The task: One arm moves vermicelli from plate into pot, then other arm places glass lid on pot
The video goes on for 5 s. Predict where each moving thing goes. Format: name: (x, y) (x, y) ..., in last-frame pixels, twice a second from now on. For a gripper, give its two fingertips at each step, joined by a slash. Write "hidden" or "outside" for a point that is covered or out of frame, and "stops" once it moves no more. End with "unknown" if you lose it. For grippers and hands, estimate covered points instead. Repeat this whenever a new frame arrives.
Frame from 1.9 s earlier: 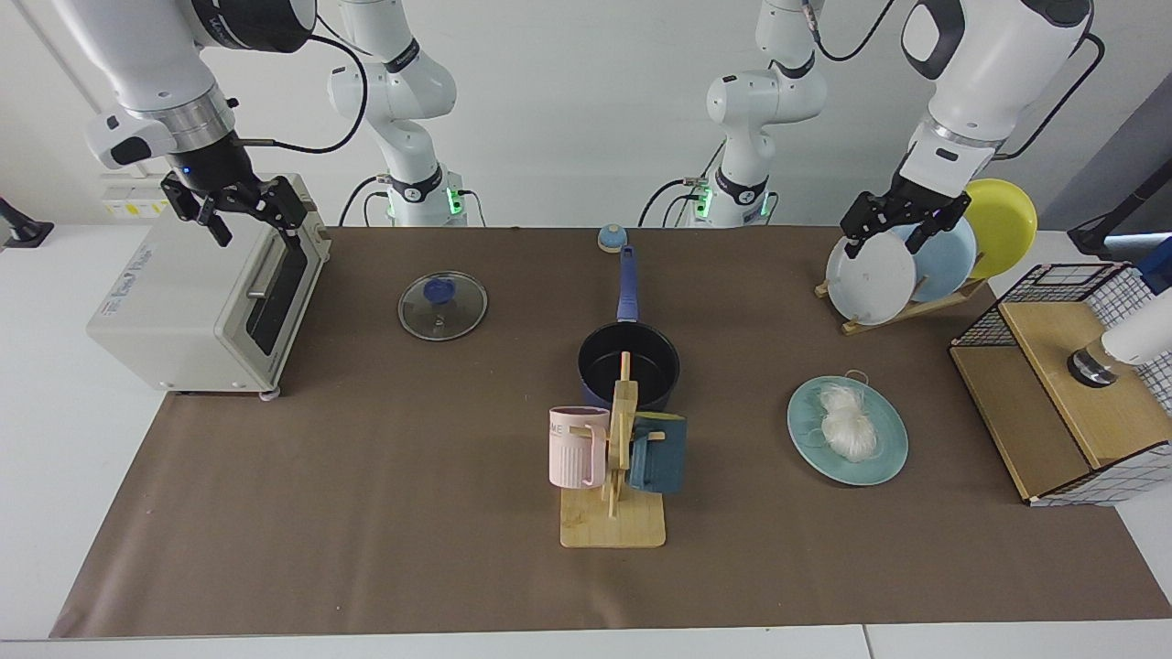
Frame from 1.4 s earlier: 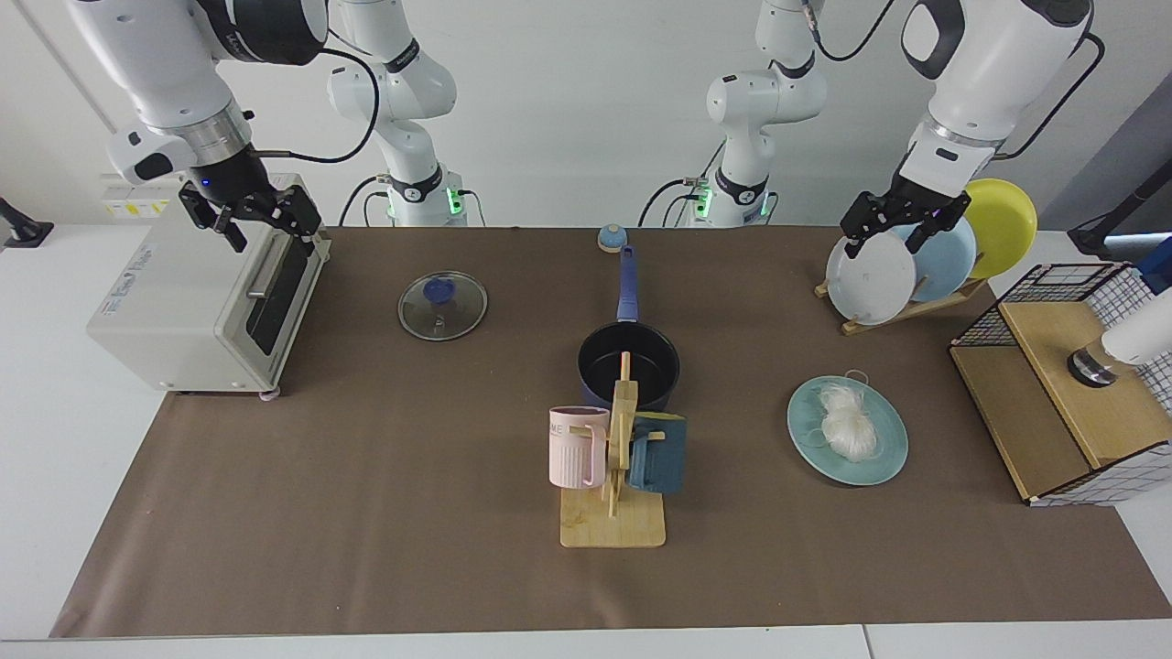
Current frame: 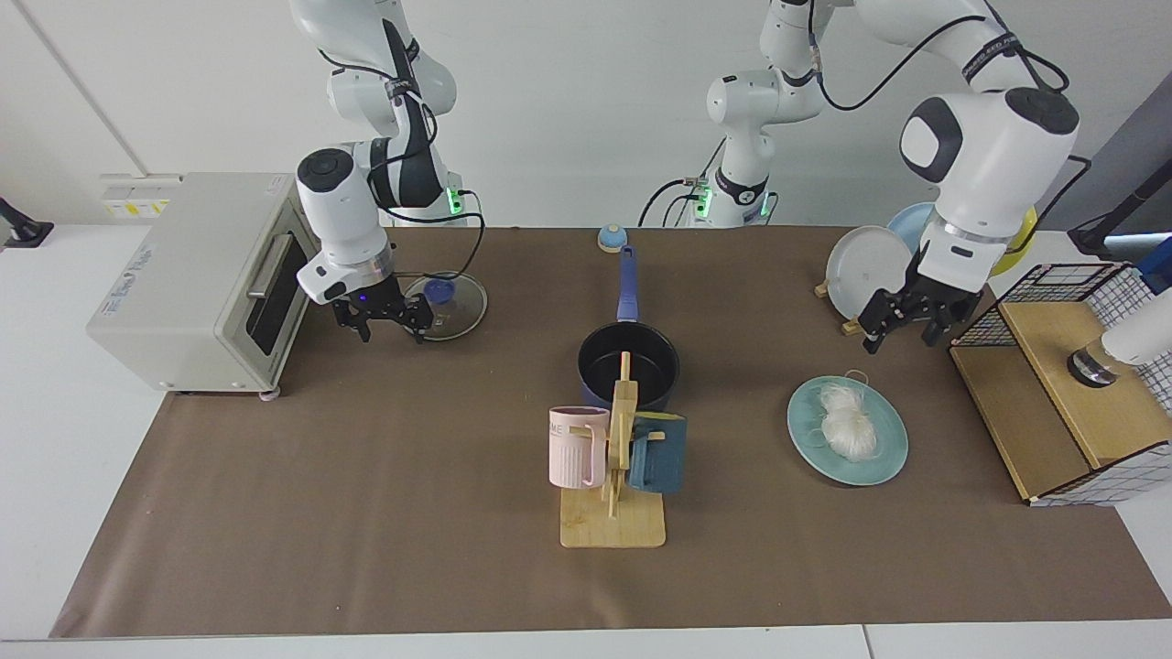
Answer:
glass lid with blue knob: (441, 306) (441, 306) (441, 306) (441, 306) (441, 306) (439, 301) (422, 288) (391, 275) (373, 272) (373, 278) (375, 285)
white vermicelli bundle: (848, 423) (848, 423) (849, 424) (850, 425) (849, 424) (836, 384) (766, 322) (669, 302) (631, 324) (618, 353) (617, 363)
robot's left gripper: (872, 348)/(925, 341) (858, 400)/(906, 392) (830, 433)/(878, 427) (827, 435)/(875, 429) (831, 441)/(863, 435) (843, 411)/(865, 408) (764, 330)/(786, 325) (662, 310)/(685, 308) (622, 330)/(643, 328) (610, 358)/(631, 357) (612, 372)/(631, 371)
robot's right gripper: (370, 340)/(420, 342) (412, 337)/(458, 338) (425, 321)/(470, 319) (423, 307)/(468, 305) (419, 304)/(464, 301) (430, 306)/(451, 304) (419, 288)/(442, 287) (372, 274)/(397, 271) (362, 275)/(389, 272) (362, 281)/(388, 278) (364, 288)/(391, 285)

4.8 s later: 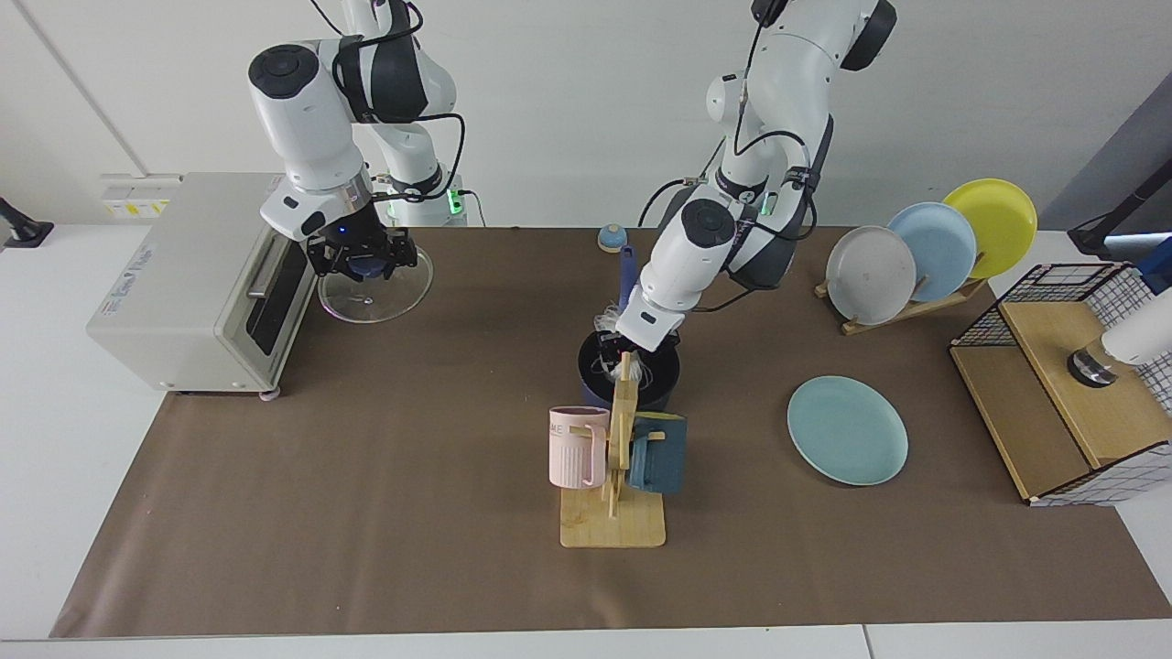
glass lid with blue knob: (375, 284) (375, 285) (398, 284) (476, 288) (560, 296) (614, 316) (621, 341) (622, 349) (628, 358) stops
robot's left gripper: (612, 369)/(633, 367) (607, 373)/(637, 370) (636, 362)/(686, 356) (762, 301)/(818, 297) (824, 244)/(881, 246) stops
robot's right gripper: (364, 286)/(390, 283) (363, 287)/(390, 285) (385, 287)/(411, 284) (462, 289)/(488, 288) (554, 291)/(578, 294) (602, 317)/(626, 322) (611, 340)/(634, 345) (611, 353)/(635, 358) (615, 362)/(639, 367) stops

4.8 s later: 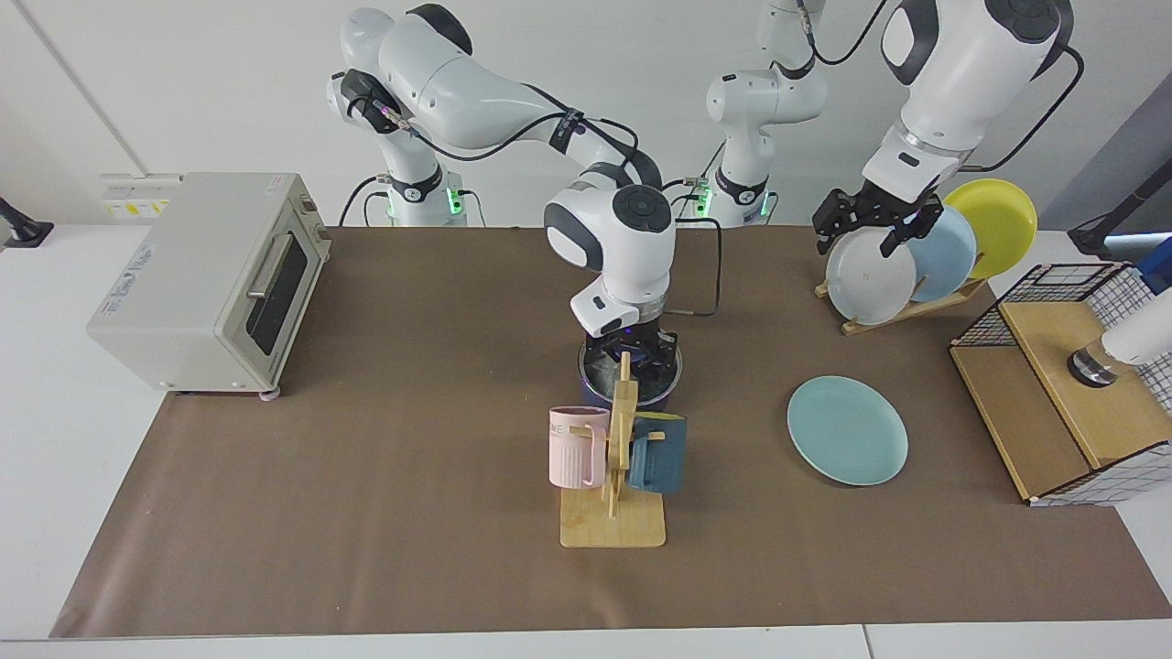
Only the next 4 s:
robot's right gripper: (619, 365)/(643, 370) (614, 362)/(637, 368) (595, 351)/(646, 365) (609, 306)/(664, 316) (551, 296)/(612, 303) (469, 291)/(532, 295) (358, 278)/(426, 276) (248, 247)/(318, 241) (216, 192)/(287, 187)

